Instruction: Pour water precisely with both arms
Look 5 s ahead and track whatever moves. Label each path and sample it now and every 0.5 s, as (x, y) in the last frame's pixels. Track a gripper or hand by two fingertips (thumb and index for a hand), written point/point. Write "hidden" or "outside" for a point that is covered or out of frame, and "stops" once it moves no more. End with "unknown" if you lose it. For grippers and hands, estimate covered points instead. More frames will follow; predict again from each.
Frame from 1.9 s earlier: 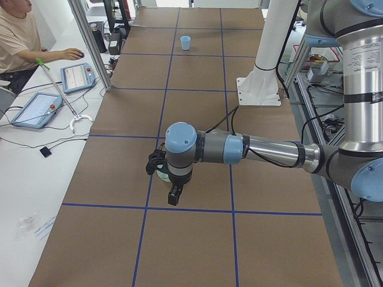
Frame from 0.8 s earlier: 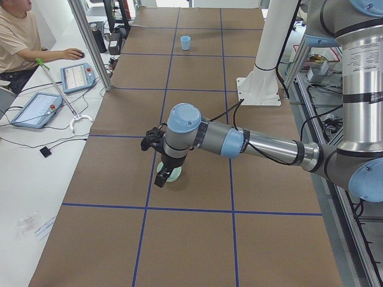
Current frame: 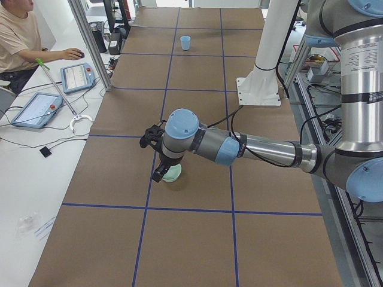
pale green bowl: (169, 172) (169, 172) (169, 172) (169, 172) (169, 170) (168, 153) (173, 126) (180, 96) (182, 85) stops
hand on the right: (77, 53)/(84, 55) (76, 52)/(83, 54) (75, 52)/(81, 53) (74, 51)/(80, 51) outside outside outside (77, 52)/(84, 54) (76, 51)/(83, 53) (75, 51)/(81, 50) (73, 50)/(80, 48)
robot's left gripper: (159, 178)/(172, 161) (168, 179)/(176, 160) (165, 183)/(171, 166) (158, 185)/(163, 170) (161, 180)/(164, 173) (164, 163)/(164, 162) (165, 123)/(166, 123) (179, 96)/(179, 96) (181, 88)/(181, 88) (181, 90)/(181, 89) (174, 88)/(177, 79)

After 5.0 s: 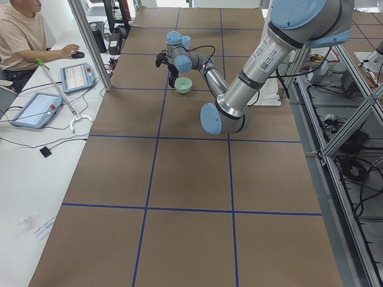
hand on the right: (73, 50)/(80, 48) (76, 42)/(81, 42) (78, 35)/(83, 36) (78, 41)/(83, 43) (78, 47)/(84, 49) (78, 53)/(84, 55) (78, 53)/(84, 55) (78, 53)/(84, 55) (78, 53)/(84, 55) (78, 53)/(84, 55) (71, 52)/(76, 55)
robot's left gripper: (173, 88)/(176, 78) (159, 95)/(168, 85) (141, 130)/(153, 118) (144, 175)/(156, 158) (151, 185)/(162, 166) (155, 188)/(166, 170) stops
robot's right gripper: (187, 3)/outside (185, 4)/outside (184, 11)/(185, 7) (188, 18)/(189, 14) (189, 31)/(192, 25) (191, 38)/(196, 32) (190, 43)/(194, 37) (188, 47)/(193, 40) (187, 46)/(192, 40) (184, 44)/(189, 37) (181, 45)/(187, 39)

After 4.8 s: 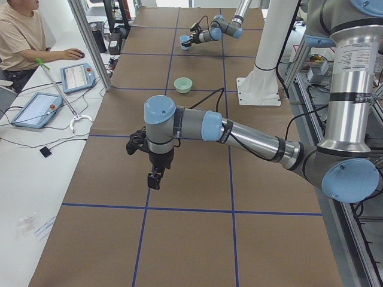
light blue cup: (185, 42) (183, 41) (182, 40) (181, 43) (181, 48) (182, 54) (183, 59) (184, 64) (186, 69) stops
hand on the right: (78, 53)/(84, 55) (64, 52)/(67, 56) (50, 51)/(50, 56) (39, 51)/(36, 56) (30, 50)/(25, 54) (23, 50)/(15, 53) (23, 49)/(15, 52) (23, 49)/(16, 52) (23, 48)/(16, 51) (23, 48)/(16, 51) (31, 53)/(30, 60)
hand on the left: outside outside (39, 26)/(43, 27) (33, 27)/(37, 28) (22, 29)/(25, 30) (11, 31)/(15, 32) (12, 32)/(16, 33) (13, 33)/(17, 33) (14, 33)/(18, 34) (14, 33)/(18, 34) (6, 32)/(10, 33)
robot's left gripper: (157, 188)/(167, 169) (157, 188)/(167, 169) (161, 190)/(171, 170) (165, 186)/(174, 166) (165, 186)/(174, 166) (166, 187)/(174, 167) (166, 188)/(174, 168) (169, 191)/(176, 170) (169, 192)/(177, 171) stops
robot's right gripper: (182, 44)/(188, 38) (181, 45)/(186, 39) (179, 43)/(183, 38) (176, 44)/(179, 39) (178, 51)/(177, 45) (183, 60)/(179, 54) (190, 67)/(182, 63) (190, 73)/(183, 69) (190, 75)/(183, 70) (191, 75)/(183, 70) (192, 74)/(185, 68)

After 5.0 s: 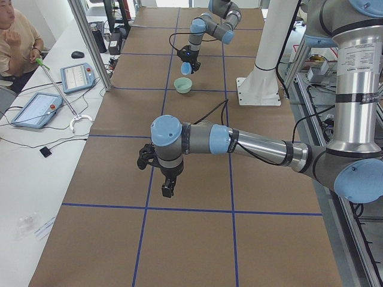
light blue cup: (187, 68) (187, 68) (188, 68) (189, 68) (189, 68) (188, 67) (184, 62) (176, 51) (169, 42) (168, 36) (172, 30)
robot's left gripper: (171, 194)/(178, 173) (171, 194)/(178, 173) (171, 193)/(178, 173) (170, 193)/(178, 173) (170, 193)/(178, 172) (170, 192)/(178, 172) (169, 191)/(177, 170) (164, 181)/(173, 161) (152, 166)/(165, 148) (156, 141)/(167, 126) (161, 124)/(169, 110)
robot's right gripper: (192, 73)/(185, 68) (192, 74)/(185, 68) (194, 73)/(187, 67) (195, 71)/(188, 65) (195, 71)/(188, 64) (194, 70)/(187, 63) (190, 67)/(183, 60) (181, 58)/(175, 51) (171, 49)/(168, 42) (166, 42)/(165, 36) (167, 35)/(168, 29)

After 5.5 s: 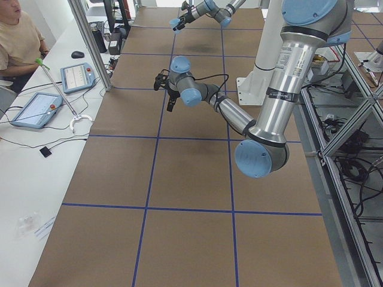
light blue cup: (175, 25) (181, 33) (183, 39) stops
robot's left gripper: (169, 111)/(174, 98) (174, 104)/(178, 91) (174, 103)/(178, 90) (175, 101)/(178, 89) (178, 99)/(180, 86) (183, 92)/(182, 81) (183, 93)/(182, 83) (183, 93)/(182, 85) (183, 93)/(182, 90) (183, 88)/(183, 88) (180, 86)/(180, 86)
robot's right gripper: (173, 30)/(174, 25) (179, 38)/(180, 33) (181, 41)/(181, 34) (181, 39)/(182, 32) (177, 34)/(177, 27) (175, 20)/(174, 15) (177, 8)/(174, 2) (182, 2)/outside stops

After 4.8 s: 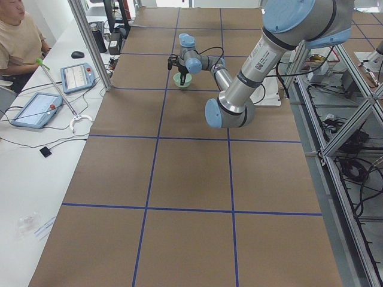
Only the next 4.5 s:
pale green bowl: (183, 80) (179, 96) (175, 112) (175, 134) (175, 149) (175, 157) (175, 163) stops
robot's left gripper: (182, 86)/(182, 85) (177, 94)/(177, 94) (171, 116)/(172, 116) (169, 142)/(169, 141) (171, 158)/(171, 158) (170, 167)/(170, 166) (165, 169)/(171, 162) (148, 175)/(158, 159) (145, 189)/(157, 170) (160, 208)/(168, 187)

